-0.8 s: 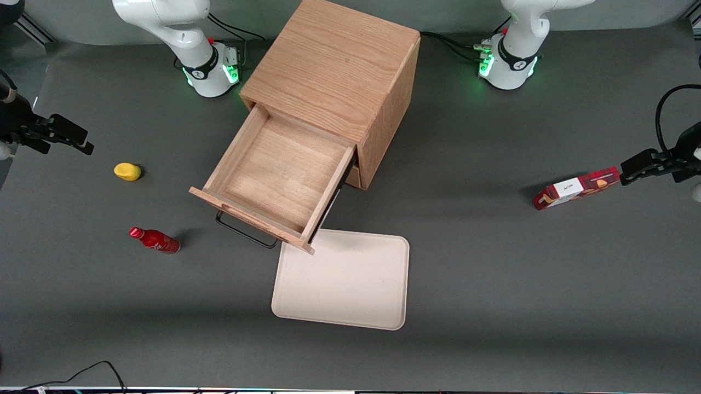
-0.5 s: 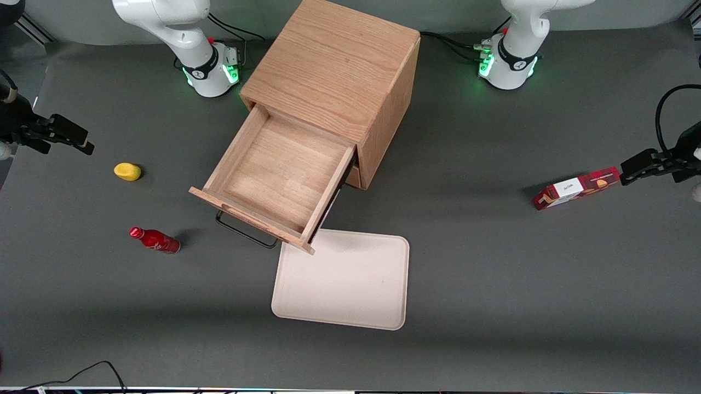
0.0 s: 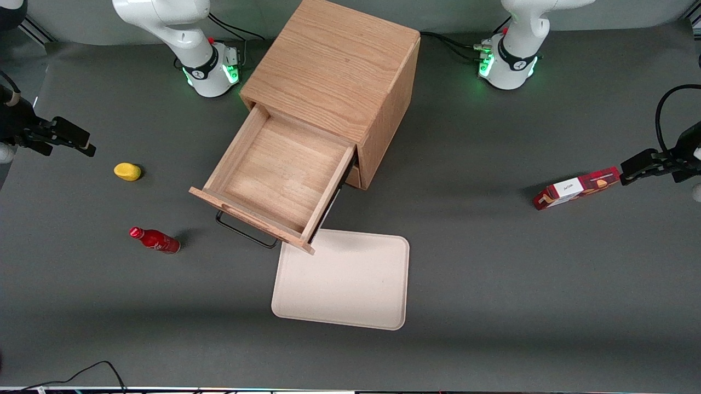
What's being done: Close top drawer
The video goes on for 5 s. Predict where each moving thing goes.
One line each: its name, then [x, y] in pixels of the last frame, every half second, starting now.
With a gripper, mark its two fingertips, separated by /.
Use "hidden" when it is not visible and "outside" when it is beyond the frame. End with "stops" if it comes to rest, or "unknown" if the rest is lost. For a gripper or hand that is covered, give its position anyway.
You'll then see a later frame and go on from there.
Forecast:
wooden top drawer with black handle: [278, 178] [278, 178] [278, 178] [278, 178] [278, 178] [278, 178] [278, 178] [278, 178] [280, 175] [283, 171] [287, 164]
gripper: [53, 153]/[93, 154] [66, 179]/[107, 178] [117, 233]/[158, 223] [170, 260]/[201, 236] [202, 262]/[227, 236] [217, 259]/[237, 231] [221, 258]/[241, 231] [229, 256]/[248, 229] [232, 254]/[250, 227] [238, 251]/[256, 223] [246, 244]/[263, 217]

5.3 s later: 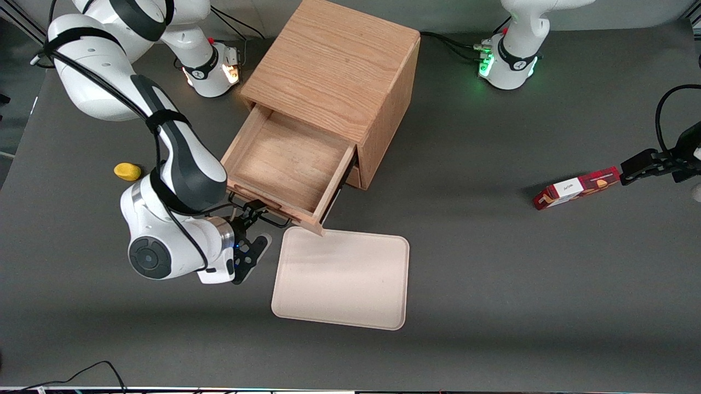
wooden top drawer with black handle: [289, 161] [298, 146] [305, 134] [311, 123] [317, 113] [322, 104] [326, 97] stops
gripper: [247, 239]/[265, 211] [255, 224]/[273, 197] [261, 210]/[279, 183] [270, 200]/[288, 173] [275, 189]/[294, 163] [283, 178]/[302, 152] [288, 171]/[307, 145] [289, 170]/[308, 144] [287, 168]/[306, 142] [280, 160]/[301, 132] [247, 174]/[274, 149]

